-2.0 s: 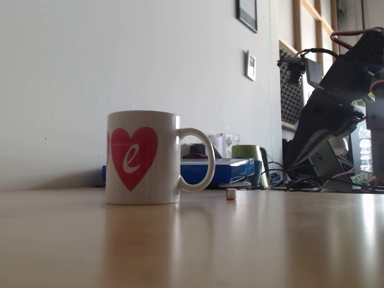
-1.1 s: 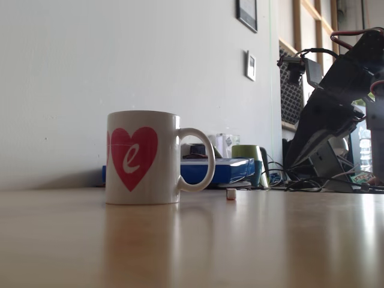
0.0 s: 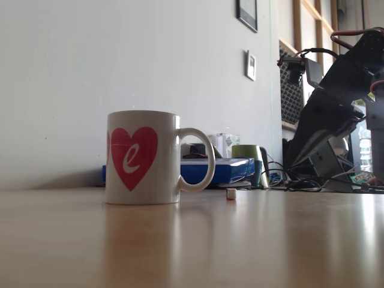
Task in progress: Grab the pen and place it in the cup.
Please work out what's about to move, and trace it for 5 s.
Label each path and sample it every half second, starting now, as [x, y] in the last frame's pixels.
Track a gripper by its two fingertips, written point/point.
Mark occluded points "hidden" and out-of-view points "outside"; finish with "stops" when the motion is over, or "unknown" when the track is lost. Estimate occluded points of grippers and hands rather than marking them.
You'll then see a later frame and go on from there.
gripper: [272, 153]/[272, 153] [271, 153]/[271, 153] [272, 155]/[272, 155] [255, 160]/[255, 160] [225, 133]/[237, 145] [218, 149]/[225, 161] [220, 151]/[227, 161] [214, 144]/[218, 155] [223, 164]/[223, 173] [210, 161]/[207, 170] [214, 177]/[211, 186]

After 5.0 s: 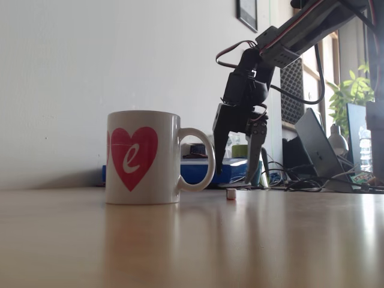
red and white marker pen: [231, 193] [231, 193] [231, 193] [231, 193] [231, 193] [231, 193] [231, 193] [232, 193] [233, 192] [224, 159] [217, 115]
gripper: [214, 177]/[211, 186] [215, 187]/[214, 196] [216, 194]/[215, 202] [210, 195]/[210, 203] [214, 200]/[214, 206] [217, 205]/[218, 210] [220, 207]/[221, 211] [223, 207]/[223, 208] [222, 207]/[222, 207] [212, 166]/[212, 166] [206, 116]/[207, 117]

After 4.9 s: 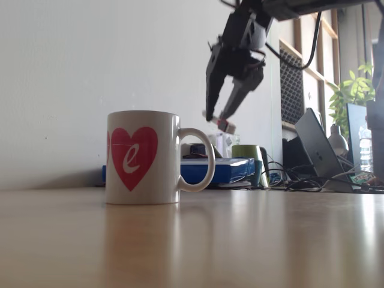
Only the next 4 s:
red and white marker pen: [220, 123] [209, 82] [185, 57] [172, 43] [163, 49] [153, 64] [149, 89] [149, 120] [150, 145]
gripper: [208, 126]/[208, 128] [197, 77]/[198, 80] [175, 53]/[175, 56] [162, 33]/[162, 37] [167, 23]/[166, 27] [153, 41]/[152, 45] [147, 53]/[146, 57] [147, 53]/[145, 63] [148, 54]/[144, 69]

